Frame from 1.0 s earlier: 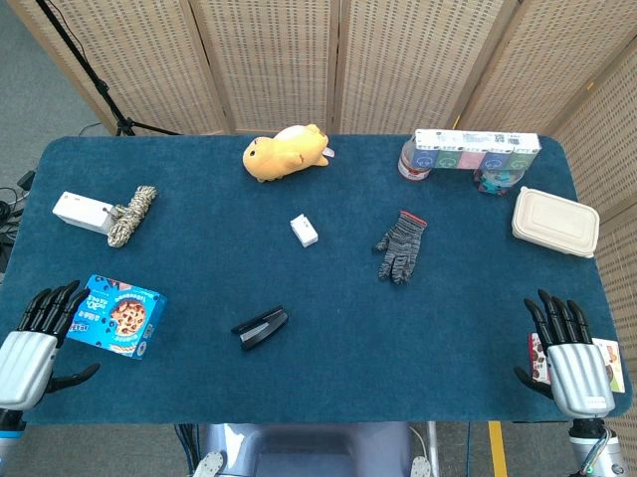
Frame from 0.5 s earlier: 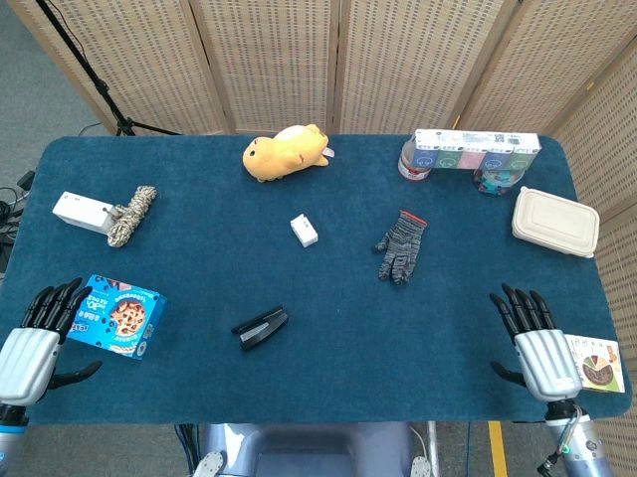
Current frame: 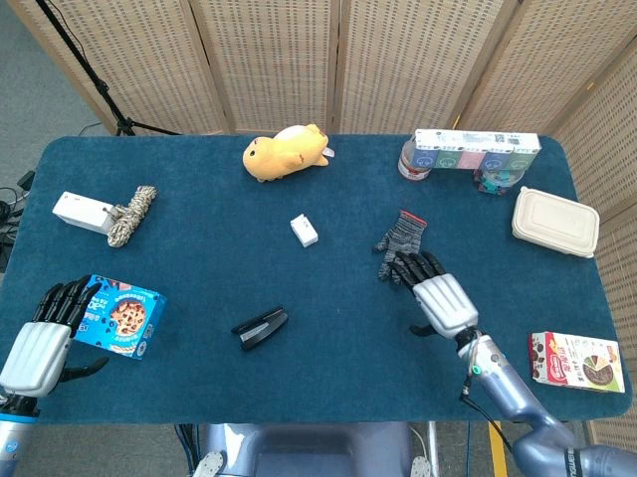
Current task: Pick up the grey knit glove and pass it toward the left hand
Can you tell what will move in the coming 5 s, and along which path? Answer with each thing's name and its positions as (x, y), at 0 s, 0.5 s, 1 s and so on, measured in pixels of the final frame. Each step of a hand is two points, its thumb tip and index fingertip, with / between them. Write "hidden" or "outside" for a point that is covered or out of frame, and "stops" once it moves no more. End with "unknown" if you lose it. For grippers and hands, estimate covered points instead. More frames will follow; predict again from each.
grey knit glove: (401, 246) (401, 246) (401, 246) (402, 246) (418, 249) (441, 252) (436, 252) stops
right robot hand: (410, 328)/(389, 263) (361, 309)/(342, 243) (356, 317)/(339, 255) (367, 324)/(355, 264) (406, 327)/(394, 268) (444, 324)/(434, 266) (422, 295)/(422, 230) (411, 275)/(424, 215) (414, 268)/(433, 214) (422, 268)/(437, 227) (425, 264)/(436, 240)

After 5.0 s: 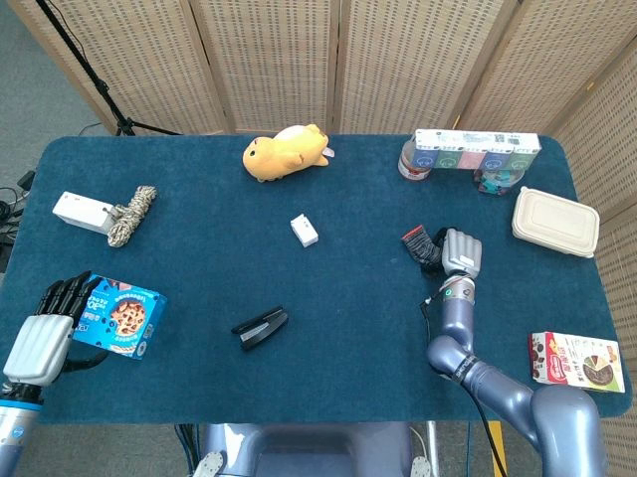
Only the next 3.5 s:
grey knit glove: (434, 251) (433, 249) (405, 256) (362, 287) (328, 302) (320, 303) (313, 309) (313, 307)
left robot hand: (108, 352)/(101, 278) (108, 353)/(102, 278) (123, 351)/(127, 277) (153, 345)/(178, 274) (202, 358)/(247, 292) (228, 363)/(275, 299) (239, 364)/(284, 301) (242, 367)/(286, 302)
right robot hand: (425, 264)/(436, 240) (427, 259)/(435, 241) (406, 268)/(408, 246) (368, 298)/(364, 274) (335, 314)/(330, 288) (326, 316)/(322, 290) (318, 321)/(315, 296) (318, 319)/(315, 293)

